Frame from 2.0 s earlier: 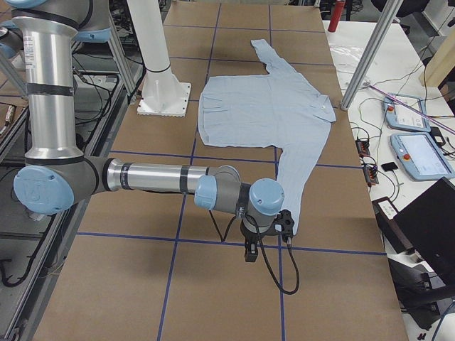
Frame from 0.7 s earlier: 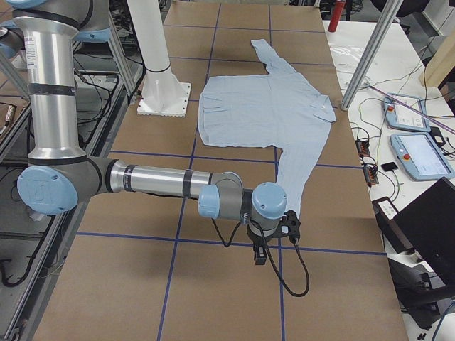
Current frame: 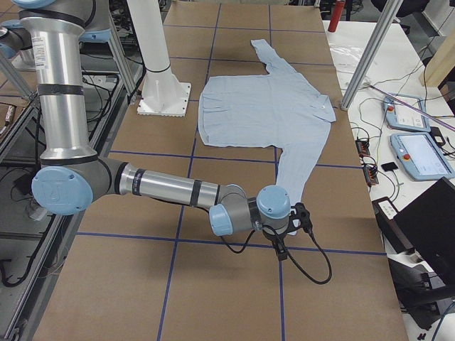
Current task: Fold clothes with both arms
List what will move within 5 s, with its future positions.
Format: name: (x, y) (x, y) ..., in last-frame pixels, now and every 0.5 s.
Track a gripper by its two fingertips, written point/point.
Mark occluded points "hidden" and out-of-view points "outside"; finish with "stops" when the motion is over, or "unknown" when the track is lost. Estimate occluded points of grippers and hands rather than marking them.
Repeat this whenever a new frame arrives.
robot's right gripper: (271, 229)/(279, 253) (279, 215)/(289, 237) (285, 213)/(297, 233) (288, 213)/(301, 232) (291, 220)/(303, 237) (291, 224)/(303, 241) (287, 224)/(297, 239) (287, 225)/(294, 236) (293, 223)/(296, 227) (297, 213)/(297, 213) (295, 175)/(295, 175)

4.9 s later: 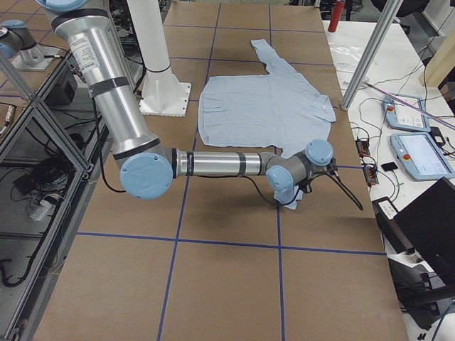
light blue shirt: (269, 117) (268, 114) (266, 110) (265, 108) stops
robot's right gripper: (297, 186)/(297, 186) (285, 140)/(285, 140) (287, 104)/(287, 104) (298, 77)/(298, 77) (296, 76)/(296, 76) (292, 73)/(292, 73) (284, 71)/(284, 71) (284, 74)/(284, 74) (289, 76)/(289, 76) (289, 71)/(291, 78) (288, 64)/(291, 76)

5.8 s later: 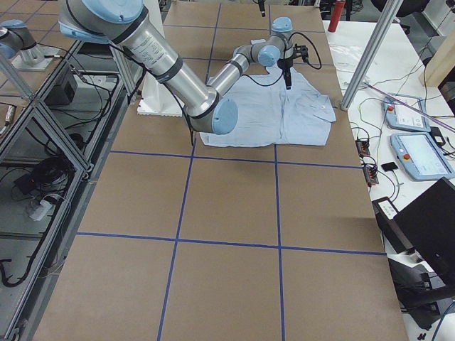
robot's left gripper: (264, 12)/(264, 17) (253, 32)/(255, 37) (251, 37)/(253, 42) (251, 37)/(254, 42) (252, 38)/(254, 42) (252, 38)/(254, 42) (251, 39)/(253, 43) stops
robot's right gripper: (286, 77)/(288, 89) (281, 98)/(286, 111) (281, 104)/(287, 117) stops

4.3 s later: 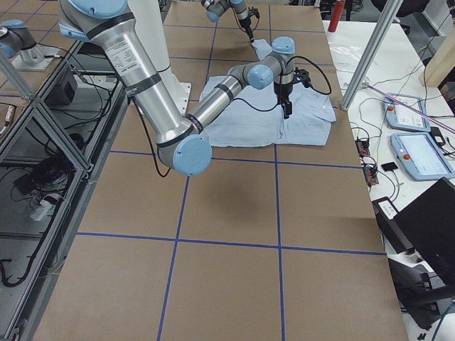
robot's left gripper: (251, 40)/(253, 43) (252, 41)/(253, 42) (253, 41)/(253, 41) (261, 35)/(261, 35) (278, 39)/(278, 39) (288, 68)/(289, 68) (291, 85)/(291, 85) (287, 91)/(287, 91) (284, 98)/(284, 98) (279, 106)/(279, 106) (272, 115)/(272, 115)
robot's right gripper: (280, 105)/(286, 118) (280, 105)/(286, 118) (280, 105)/(286, 119) (272, 119)/(277, 132) (261, 141)/(266, 155) (255, 153)/(260, 168) (255, 153)/(260, 169) stops

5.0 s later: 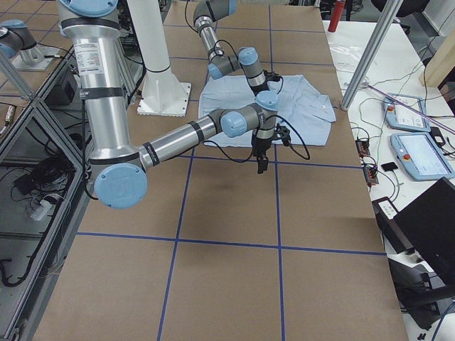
robot's left gripper: (271, 115)/(272, 116) (268, 111)/(276, 115) (268, 102)/(275, 107) (256, 84)/(260, 89) (245, 78)/(248, 83) (239, 76)/(242, 81) stops
robot's right gripper: (255, 157)/(260, 172) (259, 151)/(264, 167) (261, 144)/(265, 160) (251, 135)/(252, 151) (238, 135)/(237, 150) (221, 134)/(220, 149) (212, 136)/(211, 149) (210, 139)/(209, 151) (210, 142)/(209, 150) stops

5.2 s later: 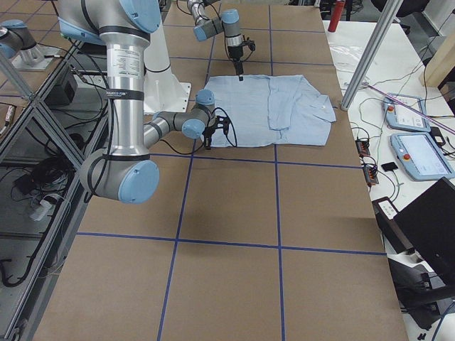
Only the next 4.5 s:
robot's left gripper: (239, 76)/(241, 81) (239, 76)/(241, 81) (231, 72)/(233, 77) (212, 74)/(214, 82) (212, 77)/(213, 85) (214, 77)/(215, 84) (214, 77)/(215, 83) (214, 78)/(215, 82) (214, 80)/(214, 80) (215, 78)/(215, 79)
robot's right gripper: (209, 145)/(209, 149) (210, 145)/(210, 145) (211, 142)/(211, 142) (212, 141)/(212, 141) (214, 138)/(214, 138) stops

